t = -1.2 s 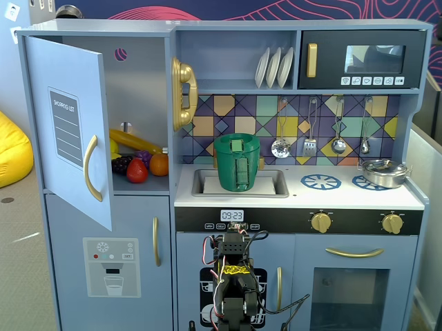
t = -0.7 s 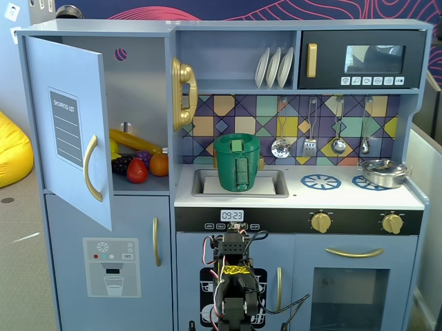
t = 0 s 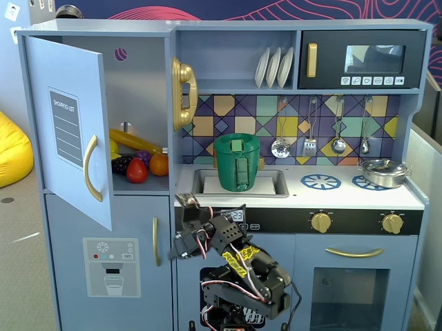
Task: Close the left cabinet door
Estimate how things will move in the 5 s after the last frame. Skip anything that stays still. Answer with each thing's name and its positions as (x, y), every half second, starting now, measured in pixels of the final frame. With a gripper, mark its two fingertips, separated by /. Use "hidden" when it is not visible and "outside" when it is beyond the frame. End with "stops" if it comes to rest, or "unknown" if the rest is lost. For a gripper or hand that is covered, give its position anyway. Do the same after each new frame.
blue door with shopping list: (69, 126) (69, 126) (69, 126) (69, 126) (73, 125) (94, 118) (100, 116) stops
gripper: (183, 264)/(182, 264) (133, 235)/(133, 235) (111, 218)/(110, 218) (82, 204)/(81, 205) (88, 193)/(88, 193) (121, 173)/(121, 173) (153, 157)/(152, 157) (161, 191)/(161, 191) (229, 252)/(228, 252) (246, 303)/(246, 303) (244, 309)/(243, 309)

